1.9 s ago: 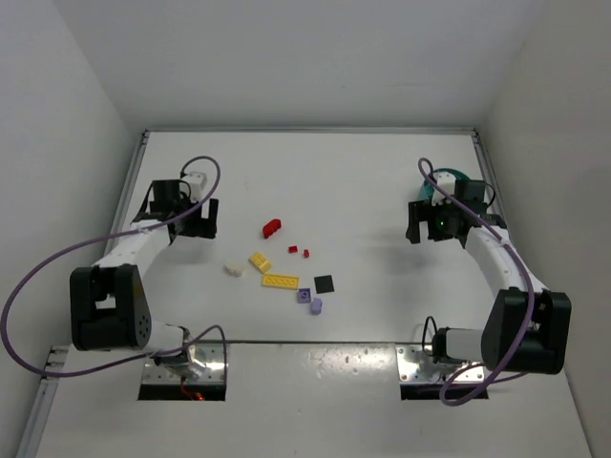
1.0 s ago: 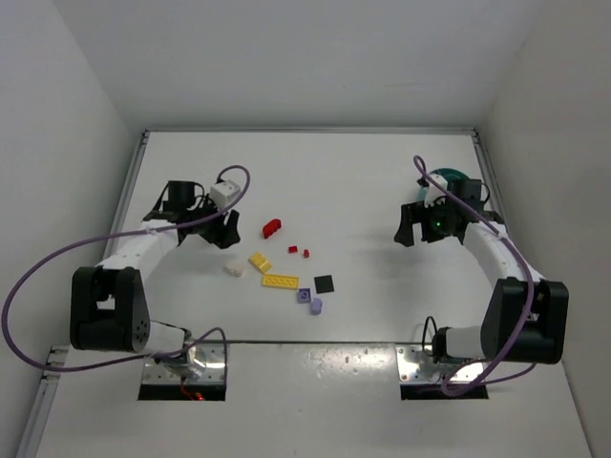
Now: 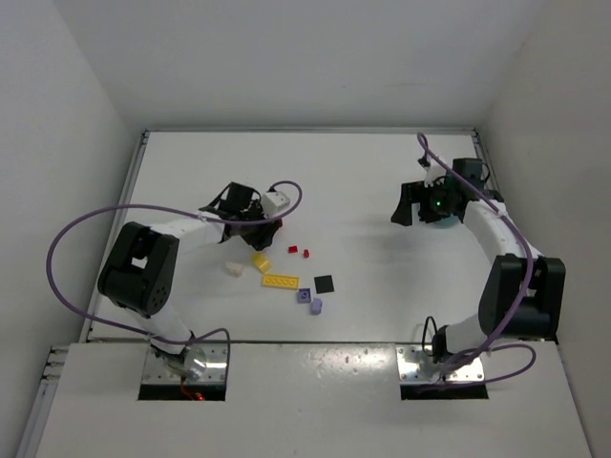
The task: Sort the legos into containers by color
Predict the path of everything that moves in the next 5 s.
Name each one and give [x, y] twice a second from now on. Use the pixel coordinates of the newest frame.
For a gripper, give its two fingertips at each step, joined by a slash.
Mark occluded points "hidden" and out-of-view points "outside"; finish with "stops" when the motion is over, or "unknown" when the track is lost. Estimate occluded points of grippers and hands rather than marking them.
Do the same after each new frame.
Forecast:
large red lego brick: [272, 228] [273, 228] [278, 229] [297, 224] [310, 223] [311, 224] [310, 224] [312, 224] [325, 221] [393, 206] hidden
robot's left gripper: [262, 233]/[272, 244] [259, 224]/[272, 236] [267, 231]/[271, 235] [288, 233]/[291, 237] [305, 229]/[305, 231] [306, 230]/[305, 232] [306, 230]/[305, 232] [306, 231]/[305, 233] [290, 220]/[291, 224] [248, 193]/[254, 198] [238, 192]/[245, 198]
robot's right gripper: [392, 218]/[417, 213] [390, 220]/[414, 215] [389, 219]/[411, 214] [372, 214]/[388, 205] [336, 214]/[345, 201] [321, 229]/[325, 216] [311, 231]/[314, 223] [312, 228]/[313, 224] [329, 226]/[331, 221] [394, 210]/[401, 206] [441, 194]/[449, 193]

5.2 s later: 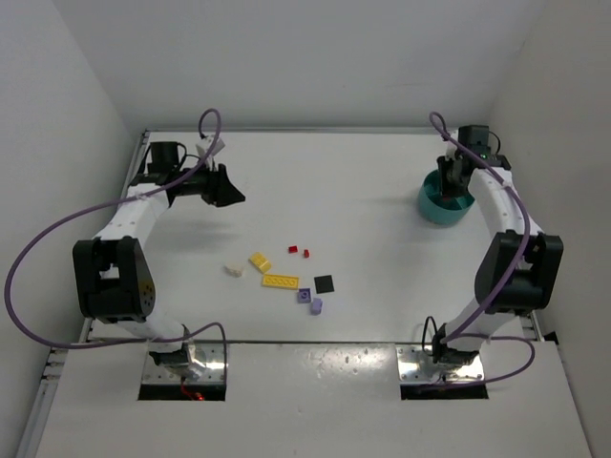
robot's left gripper: [237, 192]/[245, 198] [235, 188]/[243, 194] [235, 198]/[243, 203] [275, 254]/[276, 259] [286, 260]/[288, 270] [291, 251]/[293, 261] [292, 245]/[294, 257] [295, 243]/[296, 254] [297, 244]/[298, 253] [299, 247]/[300, 251] [295, 215]/[296, 219]
robot's right gripper: [443, 195]/[451, 195] [442, 203]/[449, 202] [435, 196]/[451, 195] [414, 209]/[427, 207] [412, 210]/[424, 208] [411, 212]/[423, 210] [410, 211]/[423, 209] [410, 212]/[422, 210] [409, 212]/[421, 211] [408, 213]/[420, 211] [375, 212]/[384, 212]

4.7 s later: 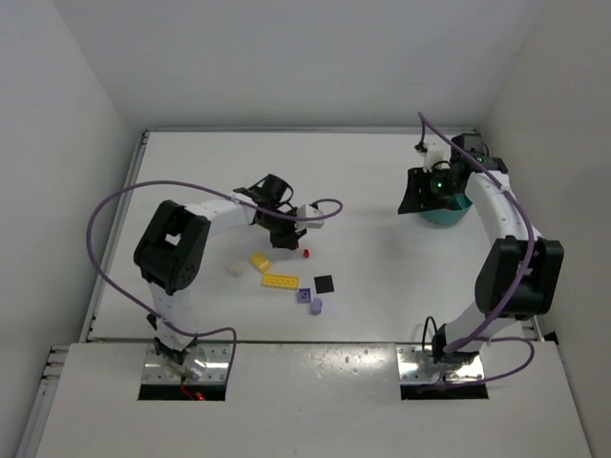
small red square lego: hidden hidden [320, 216] [326, 216] [325, 216] [324, 216] [324, 216] [324, 214] [354, 202] hidden hidden
robot's left gripper: [295, 244]/[295, 248] [302, 207]/[303, 211] [324, 216]/[325, 220] [325, 216]/[326, 220] [324, 215]/[325, 219] [322, 215]/[323, 219] [322, 213]/[323, 217] [318, 206]/[323, 218] [290, 189]/[299, 203] [283, 188]/[292, 201] [280, 186]/[290, 199]
robot's right gripper: [399, 211]/[409, 210] [358, 207]/[365, 208] [330, 200]/[336, 201] [320, 207]/[326, 208] [319, 211]/[325, 211] [321, 212]/[322, 212] [320, 214]/[322, 214] [322, 214]/[323, 214] [346, 207]/[347, 207] [411, 183]/[414, 183] [441, 191]/[444, 191]

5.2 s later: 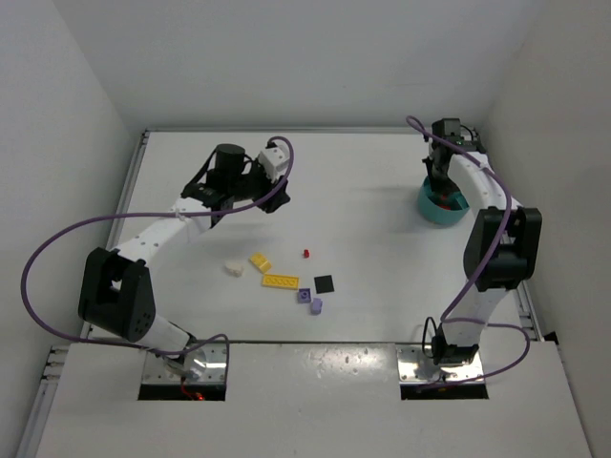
tiny narrow red lego: [306, 253] [306, 253] [306, 253] [306, 253] [306, 253] hidden hidden hidden [308, 206] [332, 212] [342, 209]
robot's left gripper: [279, 185]/[289, 198] [278, 186]/[289, 199] [297, 218]/[306, 227] [292, 236]/[299, 249] [304, 242]/[310, 256] [305, 247]/[310, 260] [308, 250]/[310, 253] [310, 241]/[311, 245] [305, 203]/[306, 207] [333, 212]/[334, 215] [341, 205]/[342, 208]
robot's right gripper: [443, 195]/[446, 194] [442, 196]/[451, 194] [433, 180]/[442, 178] [425, 184]/[433, 183] [424, 184]/[432, 183] [422, 185]/[431, 184] [422, 185]/[431, 184] [399, 196]/[407, 196] [360, 204]/[363, 212] [353, 201]/[353, 211] [344, 202]/[344, 214]

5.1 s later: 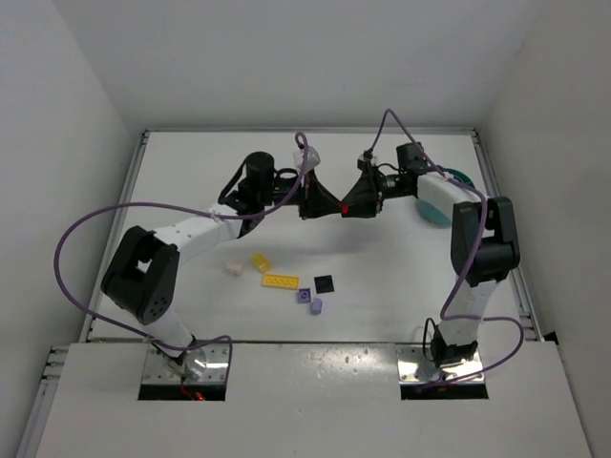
tiny narrow red lego: [345, 208] [343, 211] [343, 210] [346, 205] [354, 201] [392, 203] hidden [446, 205] stops
robot's left gripper: [342, 205]/[343, 208] [341, 206]/[342, 210] [340, 206]/[341, 210] [334, 206]/[338, 217] [316, 206]/[323, 219] [294, 191]/[305, 206] [256, 181]/[282, 195] [253, 182]/[278, 196] [253, 184]/[278, 199] [258, 225]/[267, 249] [261, 258]/[263, 284]
robot's right gripper: [341, 204]/[341, 214] [337, 205]/[337, 215] [337, 207]/[337, 210] [335, 207]/[335, 209] [352, 191]/[353, 193] [401, 206]/[403, 206] [437, 204]/[441, 204] [444, 203]/[447, 203] [442, 202]/[453, 202] [422, 189]/[432, 187] [406, 206]/[415, 204]

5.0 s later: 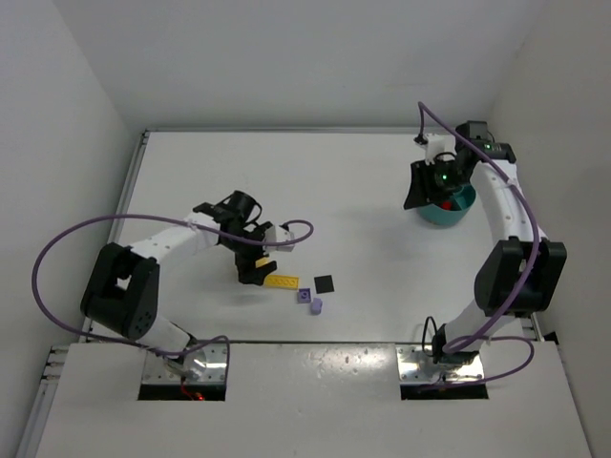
purple square lego: [304, 295] [304, 295] [304, 295] hidden hidden [333, 230] [348, 223] [350, 224] [353, 225] [406, 205] [471, 187]
robot's left gripper: [261, 258]/[263, 284] [301, 279]/[297, 308] [307, 284]/[305, 311] [310, 293]/[309, 304] [314, 245]/[317, 256] [334, 222]/[338, 232] [347, 218]/[351, 229] [349, 220]/[353, 231] [339, 210]/[346, 227] [297, 185]/[310, 201] [288, 185]/[300, 200]
robot's right gripper: [406, 206]/[415, 204] [405, 215]/[414, 213] [406, 215]/[415, 213] [400, 217]/[412, 216] [379, 209]/[386, 212] [360, 213]/[366, 217] [350, 220]/[356, 222] [346, 224]/[349, 224] [353, 221]/[356, 220] [408, 198]/[414, 198] [475, 182]/[482, 183]

